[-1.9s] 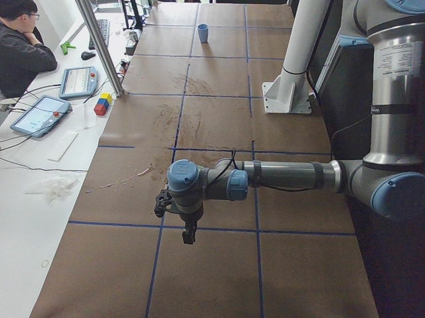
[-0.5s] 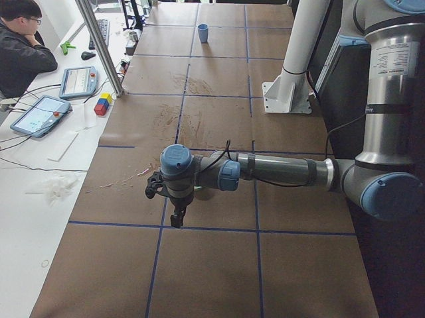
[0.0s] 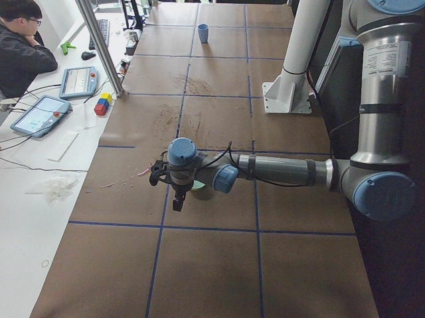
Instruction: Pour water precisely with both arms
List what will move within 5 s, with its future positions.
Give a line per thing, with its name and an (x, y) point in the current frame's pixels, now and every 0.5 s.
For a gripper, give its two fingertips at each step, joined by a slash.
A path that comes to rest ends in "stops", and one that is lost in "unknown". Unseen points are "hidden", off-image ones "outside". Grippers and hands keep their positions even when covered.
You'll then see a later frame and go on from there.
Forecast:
light green bowl: (195, 181) (195, 181) (194, 180) (194, 176) (194, 172) (193, 147) (193, 118) (193, 92) (195, 92) (198, 92) hidden
robot's left gripper: (180, 207)/(186, 187) (190, 199)/(191, 180) (197, 196)/(197, 179) (199, 191)/(199, 185) (196, 181)/(196, 181) (189, 161)/(189, 160) (190, 126)/(190, 125) (196, 101)/(196, 101) (199, 99)/(199, 99) (200, 101)/(200, 97) (199, 103)/(197, 91)

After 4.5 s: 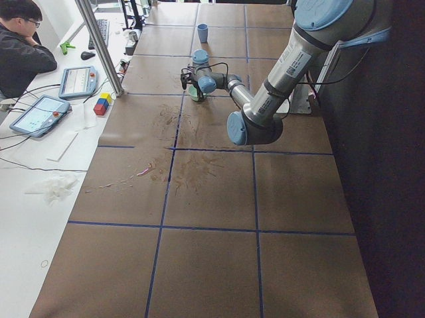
robot's left gripper: (200, 101)/(200, 97) (199, 103)/(197, 91) (194, 112)/(194, 99) (189, 124)/(191, 110) stops
robot's right gripper: (211, 2)/outside (210, 1)/outside (209, 2)/outside (208, 2)/outside (210, 6)/(207, 1) (214, 19)/(212, 13) (215, 27)/(214, 21) (215, 33)/(214, 26) (213, 39)/(213, 31) (210, 38)/(210, 31) (207, 38)/(207, 31)

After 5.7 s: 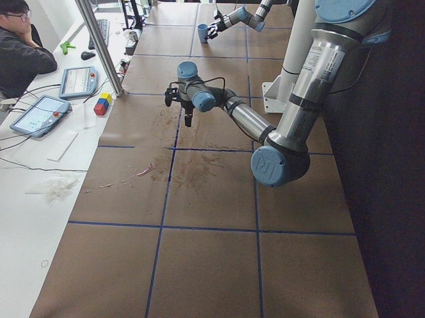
blue cup: (203, 33) (203, 33) (203, 33) (202, 33) (202, 33) (201, 32) (199, 32) (197, 33) (194, 34) (194, 39) (196, 50)
robot's right gripper: (206, 39)/(206, 31) (205, 38)/(206, 31) (205, 37)/(205, 30) (203, 38)/(203, 31) (201, 38)/(202, 30) (200, 37)/(201, 30) (199, 36)/(200, 29) (198, 36)/(197, 28) (195, 41)/(192, 32) (192, 48)/(189, 38) (195, 64)/(191, 52)

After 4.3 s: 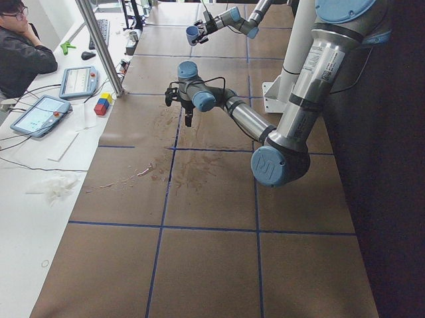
blue cup: (193, 35) (195, 46) (198, 57) (200, 66) stops
robot's right gripper: (193, 44)/(190, 34) (193, 59)/(189, 48) (199, 70)/(195, 58) (199, 75)/(195, 63) (198, 75)/(194, 63) stops

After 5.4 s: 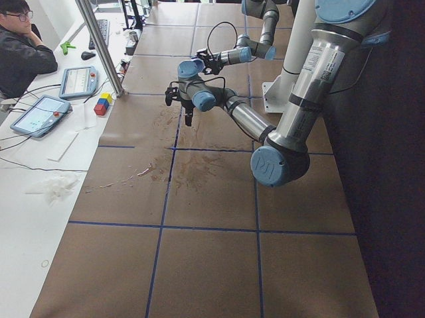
blue cup: (197, 64) (197, 64) (196, 64) (197, 55) (199, 46) (201, 36) (202, 32) stops
robot's right gripper: (197, 72)/(193, 61) (197, 72)/(193, 60) (196, 74)/(192, 62) (194, 65)/(193, 56) (197, 52)/(197, 45) (201, 40)/(201, 34) (200, 36)/(201, 30) (201, 33)/(202, 26) stops

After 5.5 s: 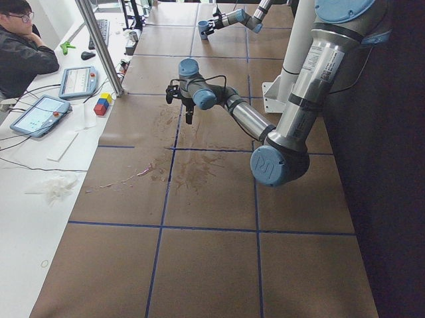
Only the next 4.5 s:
robot's left gripper: (190, 124)/(192, 110) (190, 123)/(192, 109) (190, 123)/(192, 109) (190, 124)/(192, 109) (190, 123)/(192, 109) (190, 123)/(192, 108) (191, 120)/(192, 105) (194, 114)/(194, 100) (197, 104)/(197, 91) (198, 99)/(197, 86)
robot's right gripper: (202, 33)/(203, 26) (202, 33)/(203, 26) (202, 31)/(203, 24) (201, 28)/(202, 21) (199, 22)/(200, 15) (197, 13)/(198, 6) (192, 8)/(193, 2) (196, 1)/outside (203, 0)/outside (208, 1)/outside

